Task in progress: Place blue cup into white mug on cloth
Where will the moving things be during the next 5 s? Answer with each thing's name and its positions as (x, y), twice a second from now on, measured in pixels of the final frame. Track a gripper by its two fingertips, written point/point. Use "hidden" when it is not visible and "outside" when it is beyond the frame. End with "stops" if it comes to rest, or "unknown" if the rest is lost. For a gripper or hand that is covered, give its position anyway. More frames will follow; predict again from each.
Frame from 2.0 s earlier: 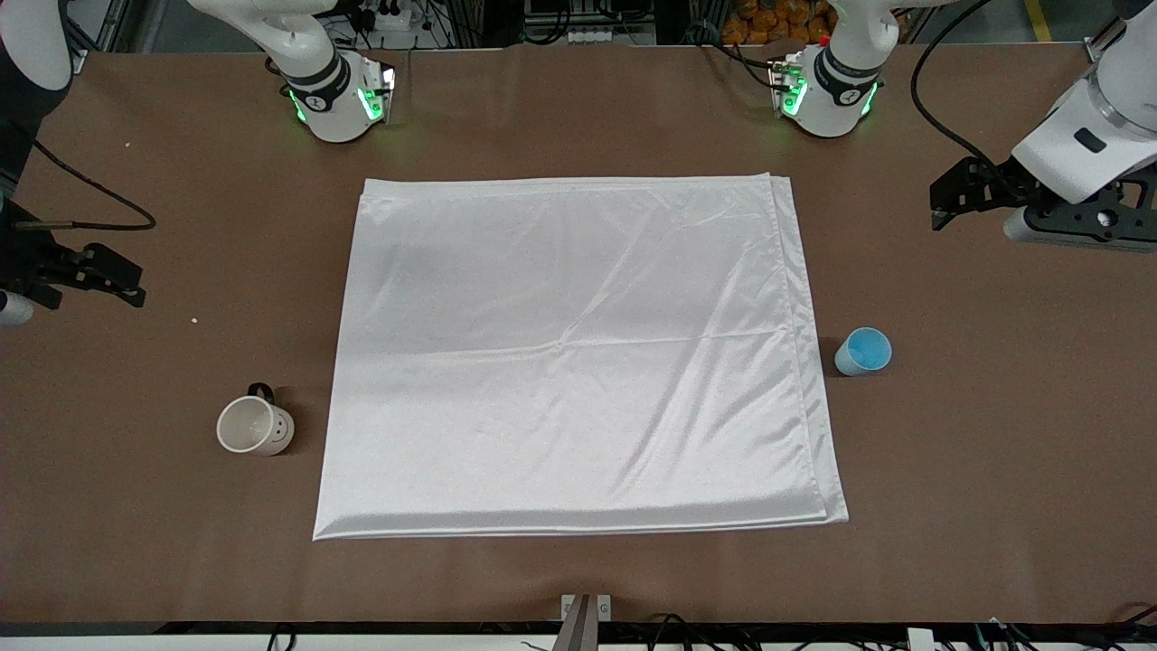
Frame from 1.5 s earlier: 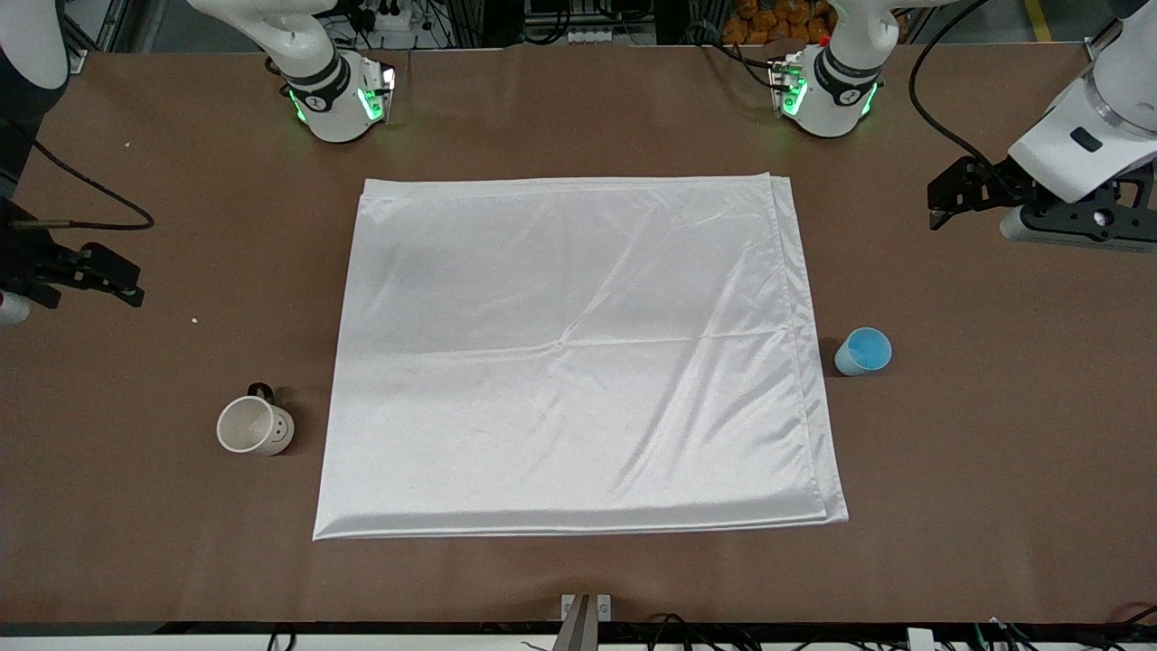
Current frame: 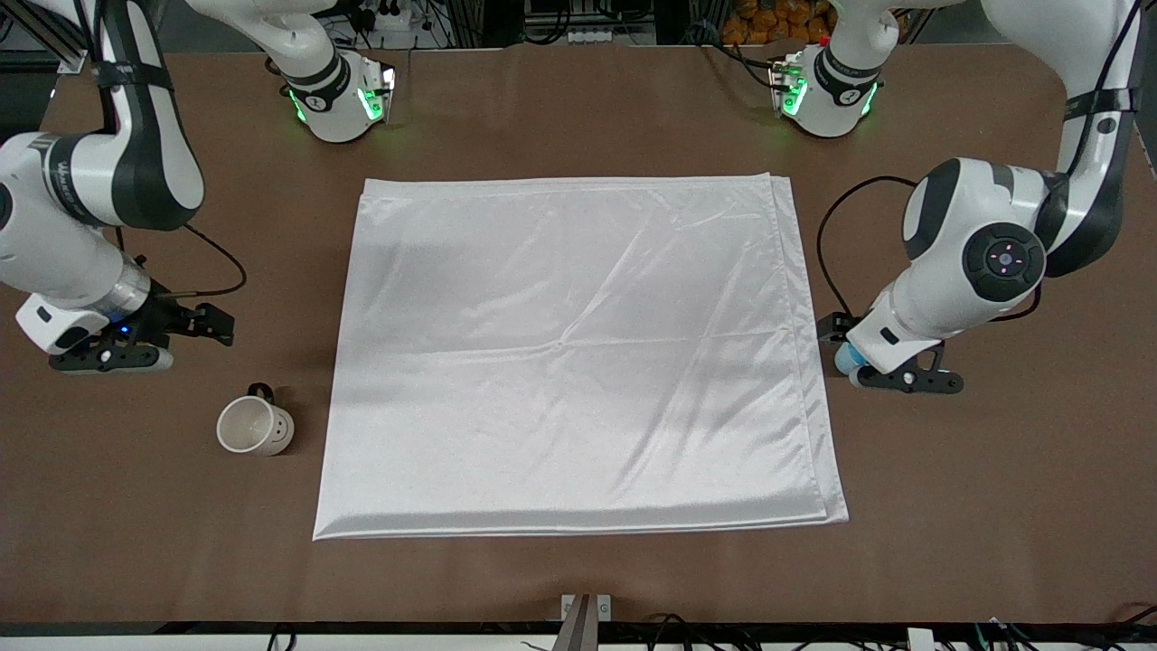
white mug: (255, 423) (255, 423) (255, 423) (265, 424) (313, 426) (361, 428) (413, 425) (479, 399) (545, 372) (562, 369) (566, 371)
blue cup: (862, 351) (862, 351) (862, 351) hidden hidden hidden (868, 349) (897, 338) (925, 328) (931, 315) (931, 302)
robot's left gripper: (830, 341)/(890, 346) (814, 348)/(868, 352) (817, 353)/(868, 355) (814, 353)/(864, 355) (829, 355)/(849, 356) (841, 357)/(843, 357) (844, 363)/(846, 363) (872, 354)/(874, 354) (912, 317)/(915, 317) (922, 288)/(925, 288) (919, 289)/(922, 289)
robot's right gripper: (168, 343)/(227, 340) (194, 371)/(248, 369) (229, 389)/(276, 390) (246, 396)/(277, 395) (259, 408)/(269, 407) (302, 416)/(312, 415) (416, 390)/(426, 389) (483, 363)/(493, 361) (538, 337)/(548, 334) (549, 342)/(558, 338) (535, 343)/(574, 329)

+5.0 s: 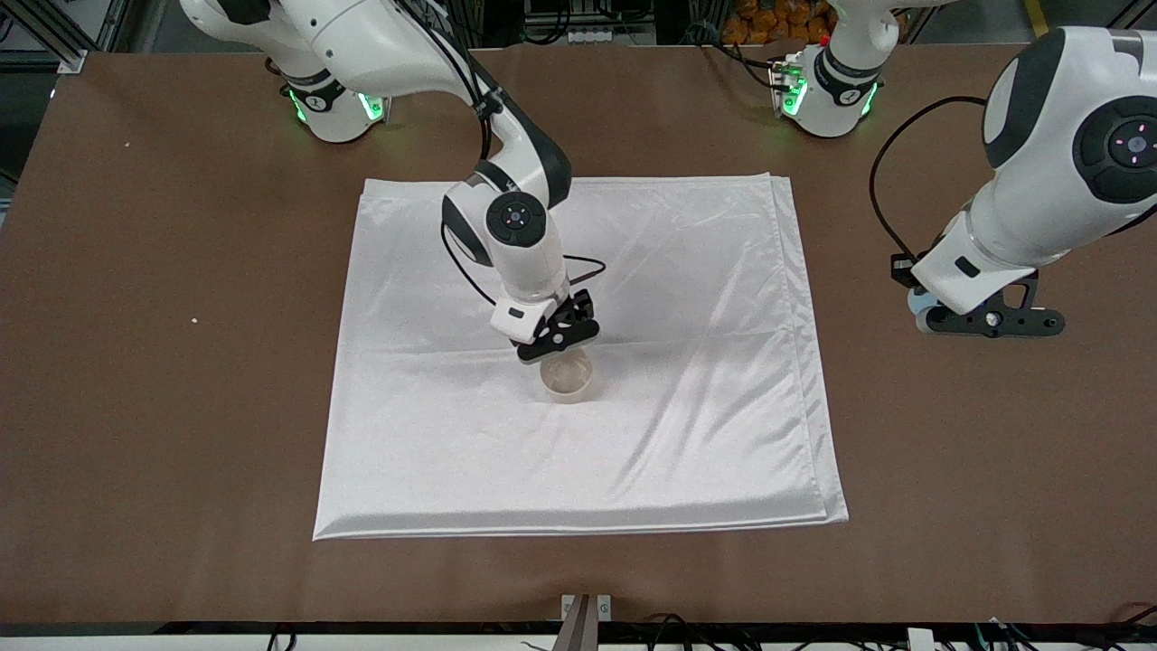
blue cup: (931, 302) (924, 302) (833, 318) (719, 329) (632, 336) (594, 344) (585, 354) (575, 363) (566, 373) stops
robot's left gripper: (919, 289)/(922, 289) (911, 288)/(914, 288) (793, 301)/(796, 302) (685, 314)/(687, 315) (604, 314)/(606, 316) (566, 326)/(567, 327) (562, 339)/(564, 340) (561, 345)/(563, 346) (550, 336)/(573, 356) (562, 337)/(605, 370) (660, 306)/(720, 335)
robot's right gripper: (535, 343)/(574, 329) (460, 331)/(518, 314) (356, 321)/(421, 310) (265, 309)/(335, 303) (165, 284)/(236, 287) (155, 287)/(226, 284) (137, 288)/(207, 282) (116, 288)/(185, 283) stops

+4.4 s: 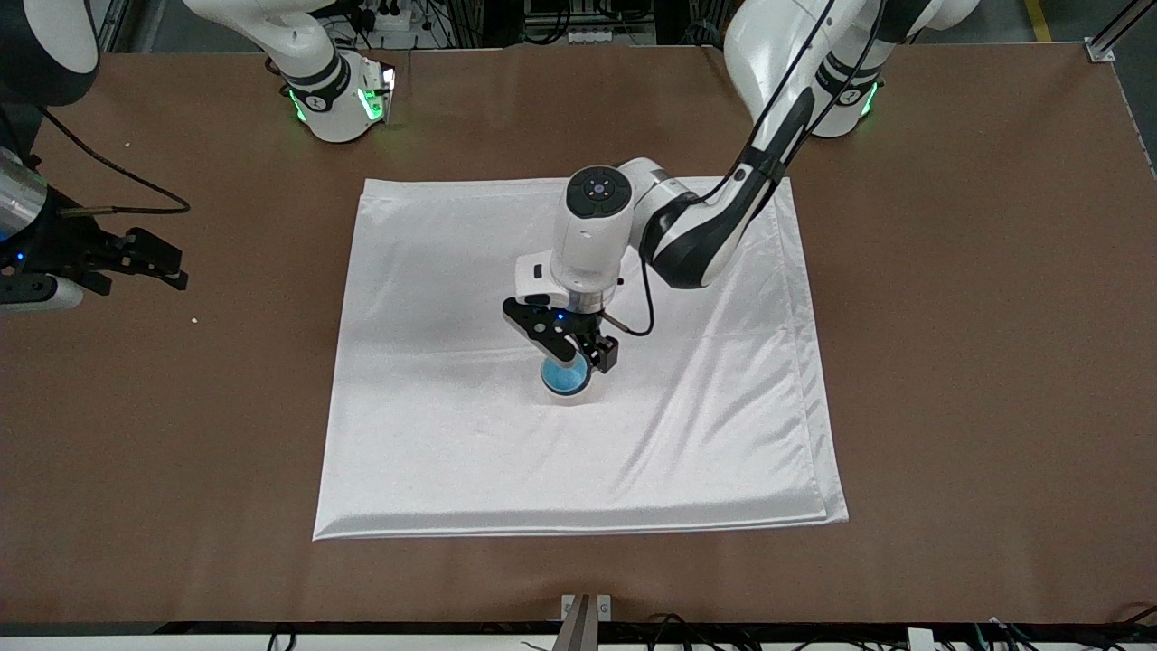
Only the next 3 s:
robot's left gripper: (549, 337)/(589, 370) (641, 319)/(698, 349) (726, 232)/(791, 256) (819, 189)/(891, 204) (877, 203)/(952, 212) (889, 212)/(963, 218) (896, 227)/(970, 234)

